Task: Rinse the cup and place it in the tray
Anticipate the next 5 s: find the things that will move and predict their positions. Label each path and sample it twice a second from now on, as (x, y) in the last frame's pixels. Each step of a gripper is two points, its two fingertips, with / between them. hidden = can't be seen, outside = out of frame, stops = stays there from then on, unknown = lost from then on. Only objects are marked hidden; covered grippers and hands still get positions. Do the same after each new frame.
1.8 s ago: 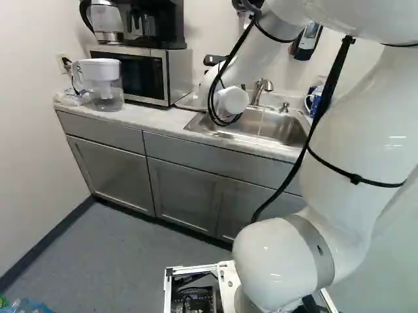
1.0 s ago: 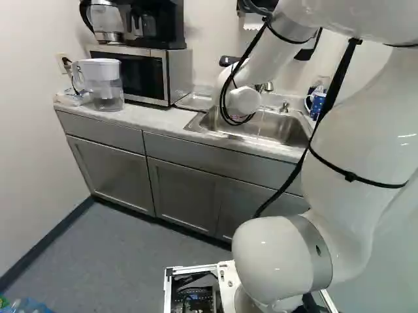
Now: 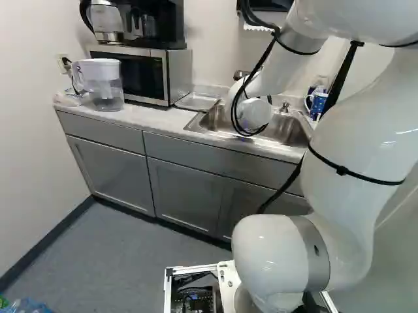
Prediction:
black cup: hidden hidden (250, 122) (253, 123) (258, 124) stops
robot gripper: (231, 104)/(244, 105) (236, 109)/(249, 111) (241, 115)/(255, 116) (247, 118)/(260, 120) (252, 119)/(265, 121) stops

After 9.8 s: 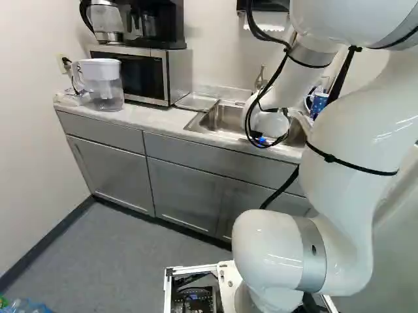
black cup: (258, 124) (258, 124) (258, 124) (257, 121) (250, 119) (241, 112) (235, 104) (235, 99) (234, 93) (233, 89) (233, 87)
robot gripper: (252, 119)/(265, 121) (252, 119)/(265, 121) (252, 119)/(265, 121) (251, 116)/(264, 118) (245, 114)/(258, 116) (236, 107)/(249, 108) (230, 100)/(243, 101) (229, 94)/(242, 95) (228, 89)/(241, 90) (227, 84)/(240, 86) (227, 82)/(240, 84)

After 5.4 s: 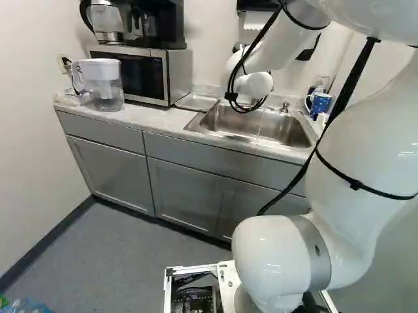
robot gripper: (227, 80)/(240, 83) (228, 78)/(239, 84) (229, 77)/(238, 86) (231, 75)/(236, 87) (233, 76)/(234, 88) (235, 76)/(232, 89) stops

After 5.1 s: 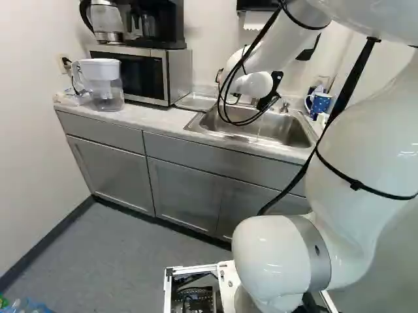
black cup: (230, 81) (230, 82) (230, 82) (230, 83) (230, 84) (231, 85) (232, 85) (233, 85) (231, 84) (223, 82) (214, 80)
robot gripper: (237, 78)/(229, 88) (236, 76)/(231, 89) (234, 76)/(233, 89) (232, 76)/(235, 88) (230, 76)/(237, 87) (228, 77)/(239, 85) (227, 79)/(240, 84) (227, 81)/(240, 82) (225, 80)/(238, 81) (217, 78)/(230, 79) (208, 76)/(221, 77)

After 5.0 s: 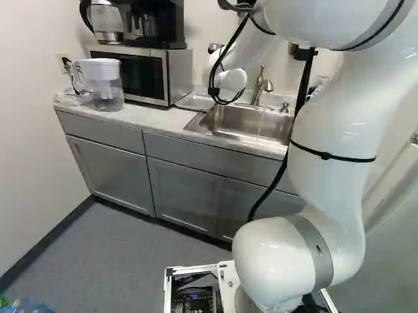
black cup: (214, 80) (206, 81) (202, 86) (202, 90) stops
robot gripper: (208, 76)/(221, 77) (200, 77)/(213, 78) (196, 82)/(209, 82) (196, 86)/(209, 86) (193, 88)/(211, 89) (189, 87)/(215, 88) (189, 82)/(216, 84) (189, 76)/(216, 77) (190, 69)/(217, 70) (193, 65)/(220, 66) (198, 61)/(225, 62)

